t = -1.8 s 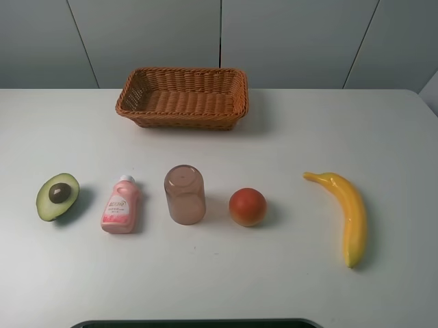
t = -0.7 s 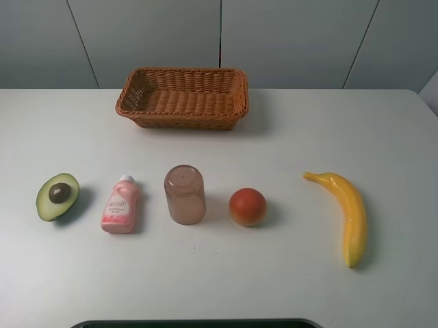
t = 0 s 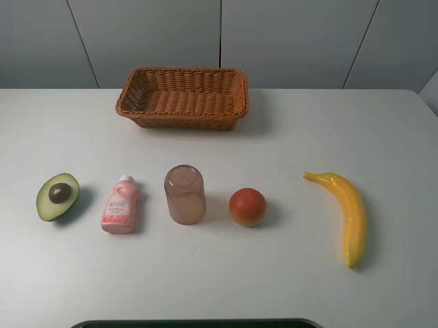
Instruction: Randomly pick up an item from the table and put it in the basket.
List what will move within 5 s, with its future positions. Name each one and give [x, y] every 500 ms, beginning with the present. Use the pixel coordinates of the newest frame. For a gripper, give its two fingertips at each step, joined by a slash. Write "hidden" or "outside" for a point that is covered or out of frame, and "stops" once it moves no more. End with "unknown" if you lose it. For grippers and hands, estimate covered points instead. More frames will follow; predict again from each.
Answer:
yellow banana: [348, 209] [348, 209] [348, 209] [348, 209] [348, 209] [348, 209] [349, 211] [349, 207] [337, 164] [307, 82] [276, 1]
black robot gripper: outside outside [377, 162]/[437, 162] [347, 191]/[402, 194] [331, 203]/[381, 206] [328, 213]/[376, 217] [336, 217]/[372, 218] [342, 212]/[369, 212] [341, 203]/[369, 202] outside outside

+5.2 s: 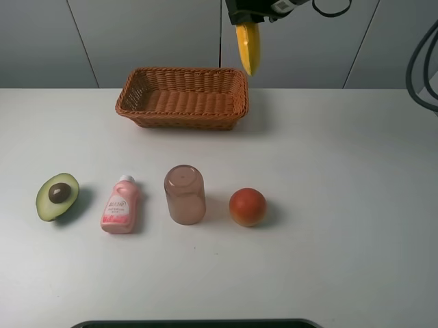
yellow banana: [240, 14] [216, 40] [192, 65] [192, 65] [189, 77] [186, 89] [185, 96] stops
black robot gripper: [233, 22]/[257, 19] [209, 48]/[231, 47] [185, 74]/[205, 75] [185, 73]/[204, 74] outside outside outside outside outside outside outside

